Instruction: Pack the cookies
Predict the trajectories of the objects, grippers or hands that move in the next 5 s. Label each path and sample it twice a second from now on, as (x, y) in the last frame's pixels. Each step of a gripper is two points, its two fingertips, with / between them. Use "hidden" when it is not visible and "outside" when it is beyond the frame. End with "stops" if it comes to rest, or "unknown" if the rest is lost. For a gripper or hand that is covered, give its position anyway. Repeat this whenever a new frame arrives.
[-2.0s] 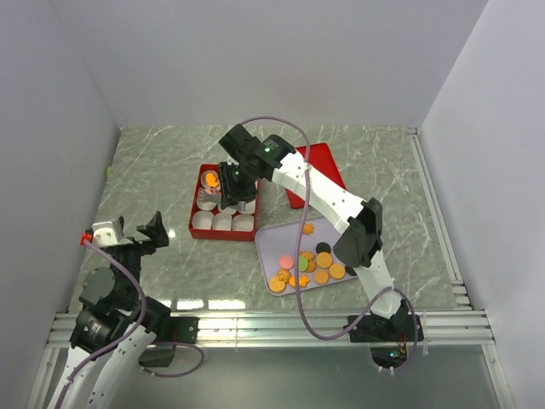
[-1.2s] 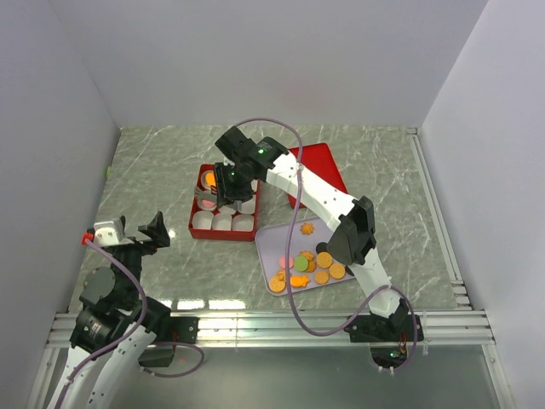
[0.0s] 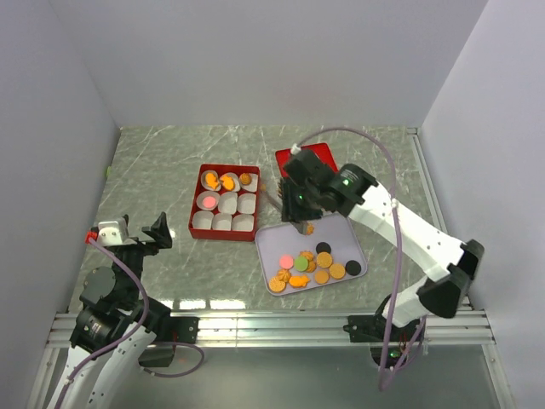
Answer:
orange flower cookie: (307, 228) (307, 228) (307, 228) (307, 228) hidden (293, 212) (270, 190) (242, 185) (230, 192) (227, 201) (222, 204)
robot's right gripper: (284, 218)/(298, 217) (312, 243)/(326, 243) (312, 250)/(326, 250) (310, 252)/(324, 252) (309, 254)/(320, 254) (303, 240)/(313, 240) (280, 211)/(291, 212) (252, 203)/(261, 203) (243, 208)/(253, 207) (238, 210)/(248, 210) (236, 207)/(248, 206)

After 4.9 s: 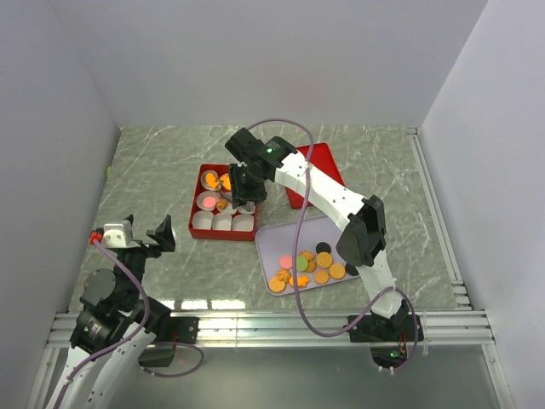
black round cookie: (324, 249) (324, 249) (324, 249) hidden (324, 249) (324, 249) (323, 248) (315, 235) (293, 203) (268, 187) (248, 195)
robot's right gripper: (235, 207)/(248, 206) (240, 204)/(253, 203) (284, 219)/(298, 219) (315, 254)/(328, 255) (328, 264)/(342, 265) (335, 274)/(349, 275) (331, 270)/(345, 271) (329, 269)/(341, 269) (310, 226)/(322, 226) (275, 198)/(285, 198) (259, 204)/(270, 203)

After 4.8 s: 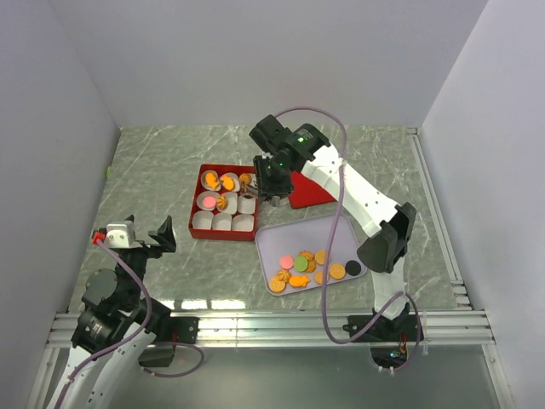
black round cookie: (249, 193) (247, 199) (246, 205) stops
orange flower cookie: (307, 256) (307, 256) (307, 256) (307, 256) (307, 256) (307, 256) (307, 256) (306, 256) (297, 252) (285, 245) (273, 231)
robot's right gripper: (261, 202)/(271, 201) (254, 205)/(267, 204) (251, 202)/(267, 201) (270, 202)/(286, 201) (313, 248)/(327, 248) (322, 269)/(335, 269) (317, 269)/(330, 269) (315, 274)/(329, 274) (312, 276)/(322, 276) (298, 256)/(307, 256) (290, 243)/(298, 243)

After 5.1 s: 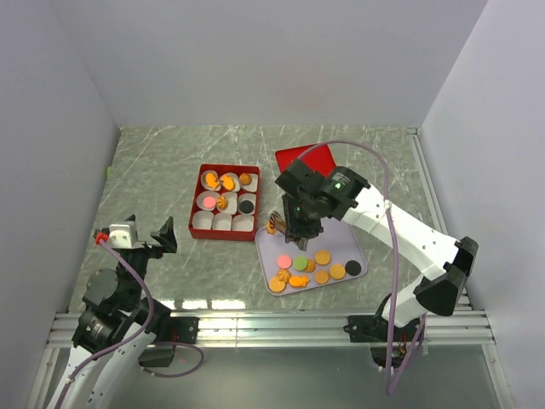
orange flower cookie: (271, 228) (237, 214) (212, 209) (200, 210) (202, 214) (204, 217) stops
robot's right gripper: (288, 240)/(296, 239) (257, 214)/(265, 214) (229, 215)/(237, 215) (220, 215)/(228, 215) (219, 220)/(226, 220) (218, 221)/(229, 221) (217, 216)/(229, 215) (246, 214)/(258, 214) (293, 247)/(305, 247) (310, 264)/(322, 264) (318, 274)/(330, 274)

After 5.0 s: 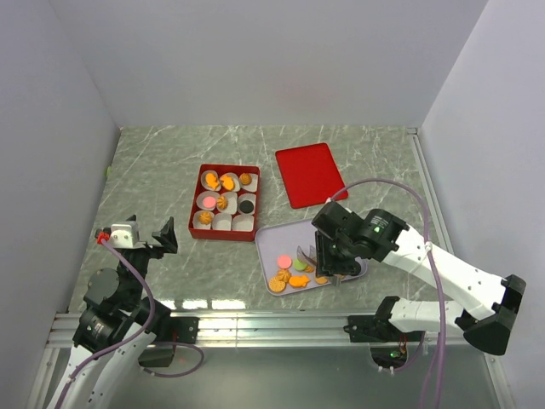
green round cookie: (300, 263) (300, 263) (297, 262) (296, 261) (299, 262) (299, 262) (298, 261) (294, 257) (282, 239) (245, 212) (221, 213)
robot's right gripper: (318, 274)/(330, 274) (317, 279)/(329, 280) (315, 280)/(324, 280) (313, 271)/(319, 272) (311, 263)/(321, 263) (313, 271)/(326, 271) (311, 274)/(322, 275) (310, 269)/(317, 269) (299, 250)/(306, 250) (260, 218)/(266, 218) (237, 219)/(243, 219)

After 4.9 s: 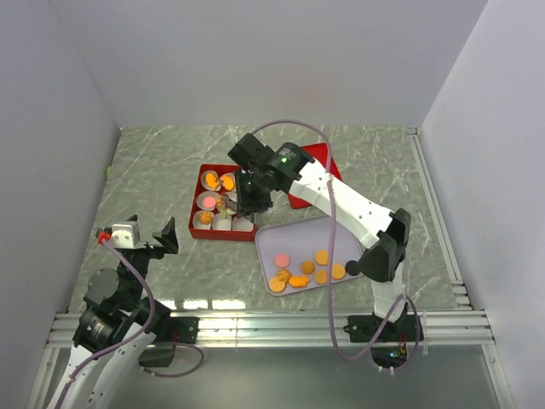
pink round cookie: (282, 261) (282, 261) (282, 261) (282, 261) (282, 261) (282, 261) (282, 261) (282, 261) (281, 260) (280, 259) (260, 224)
robot's right gripper: (240, 216)/(246, 216) (232, 221)/(238, 221) (230, 224)/(238, 223) (235, 221)/(245, 220) (265, 222)/(276, 222) (295, 256)/(305, 255) (289, 272)/(303, 270) (292, 275)/(306, 273) (290, 279)/(304, 276) (291, 278)/(302, 276) (273, 242)/(284, 240)

